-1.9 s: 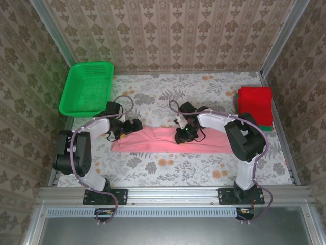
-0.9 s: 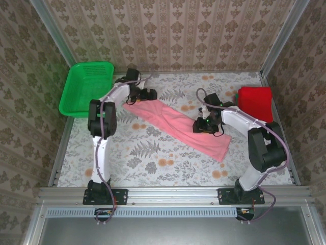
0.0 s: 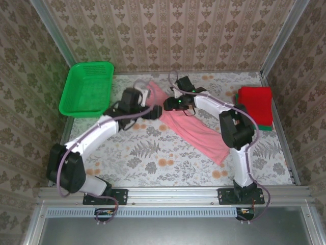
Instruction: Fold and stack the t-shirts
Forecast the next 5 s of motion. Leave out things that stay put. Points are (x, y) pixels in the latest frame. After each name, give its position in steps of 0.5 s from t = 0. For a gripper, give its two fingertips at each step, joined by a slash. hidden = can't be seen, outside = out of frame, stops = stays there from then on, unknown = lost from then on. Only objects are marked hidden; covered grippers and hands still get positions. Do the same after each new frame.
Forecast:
pink t-shirt: (186, 121) (184, 120) (186, 119) (187, 119) (180, 119) (171, 119) (167, 119) (172, 119) (176, 118) (179, 118) (179, 118)
robot's left gripper: (143, 107)/(159, 109) (153, 115)/(169, 121) (170, 114)/(183, 124) (206, 121)/(212, 135) (192, 129)/(199, 143) (168, 130)/(177, 142) (165, 135)/(174, 147) (164, 141)/(171, 154) (167, 127)/(174, 140) (157, 117)/(167, 128) (139, 124)/(147, 140)
robot's right gripper: (166, 108)/(174, 107) (162, 101)/(169, 103) (182, 87)/(190, 90) (213, 91)/(222, 96) (211, 100)/(220, 105) (185, 93)/(194, 96) (158, 94)/(165, 96) (167, 91)/(175, 94) (185, 84)/(193, 88) (184, 95)/(195, 94) (180, 151)/(184, 139)

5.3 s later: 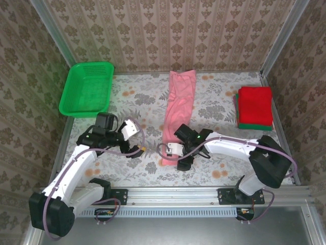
robot's left gripper: (138, 132)/(145, 148) (137, 139)/(143, 156) (137, 137)/(143, 154) (139, 135)/(145, 151) (141, 134)/(147, 151) stops
robot's right gripper: (179, 166)/(180, 154) (176, 164)/(177, 153) (177, 156)/(177, 156) (182, 160)/(182, 160) (183, 139)/(183, 139) (183, 121)/(183, 121) (182, 119)/(182, 119) (181, 119)/(185, 109) (178, 138)/(181, 126) (180, 147)/(181, 137) (180, 141)/(180, 141)

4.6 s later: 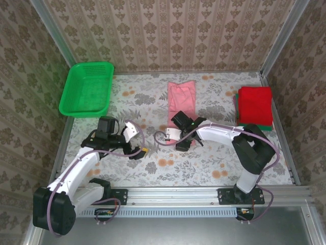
pink t-shirt: (181, 114) (182, 114) (184, 129) (187, 135) (187, 132) (187, 129) (185, 126) (184, 123) stops
robot's left gripper: (141, 134)/(147, 150) (136, 131)/(146, 144) (139, 120)/(153, 120) (165, 120)/(171, 118) (168, 122)/(168, 122) (168, 122)/(169, 122) (169, 123)/(169, 123) (168, 123)/(169, 123) (168, 123)/(169, 123) (168, 123)/(169, 122) (161, 121)/(169, 117)
robot's right gripper: (179, 147)/(181, 137) (180, 142)/(180, 142) (187, 157)/(187, 157) (193, 163)/(193, 163) (192, 161)/(192, 161) (189, 143)/(189, 143) (185, 118)/(185, 118) (183, 108)/(183, 108) (180, 110)/(181, 106) (183, 104)/(193, 94) (188, 110)/(202, 110)

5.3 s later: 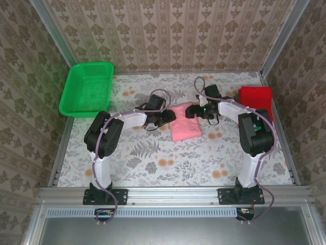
pink t-shirt: (184, 122) (184, 122) (183, 122) (185, 122) (211, 115) (225, 104) (240, 97) (250, 94) (253, 96) (255, 99) (256, 101)
robot's left gripper: (167, 121)/(174, 118) (168, 123)/(172, 121) (169, 123)/(173, 120) (168, 122)/(179, 117) (160, 116)/(175, 117) (163, 114)/(177, 117) (163, 116)/(178, 119) (163, 117)/(178, 119) stops
robot's right gripper: (187, 115)/(200, 116) (185, 119)/(197, 119) (179, 121)/(188, 121) (185, 122)/(186, 122) (215, 112)/(216, 112) (227, 101)/(228, 100) (245, 89)/(246, 88) (254, 92)/(255, 92) (255, 94)/(256, 94) (257, 97)/(258, 97) (257, 91)/(271, 92)

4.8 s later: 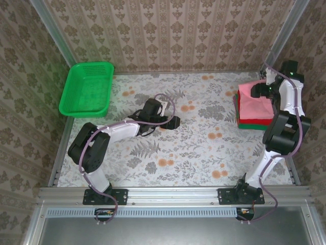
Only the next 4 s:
robot's left gripper: (164, 118)/(178, 121) (165, 119)/(180, 122) (167, 119)/(181, 122) (166, 119)/(180, 122) (165, 118)/(179, 121) (147, 115)/(163, 121) (104, 128)/(121, 125) (88, 124)/(106, 121) (97, 119)/(114, 118)
robot's right gripper: (254, 94)/(267, 95) (256, 89)/(270, 90) (249, 97)/(265, 101) (254, 83)/(272, 86) (250, 86)/(267, 90) (247, 97)/(266, 101) (221, 119)/(238, 120) (220, 113)/(237, 114) (216, 115)/(234, 114)

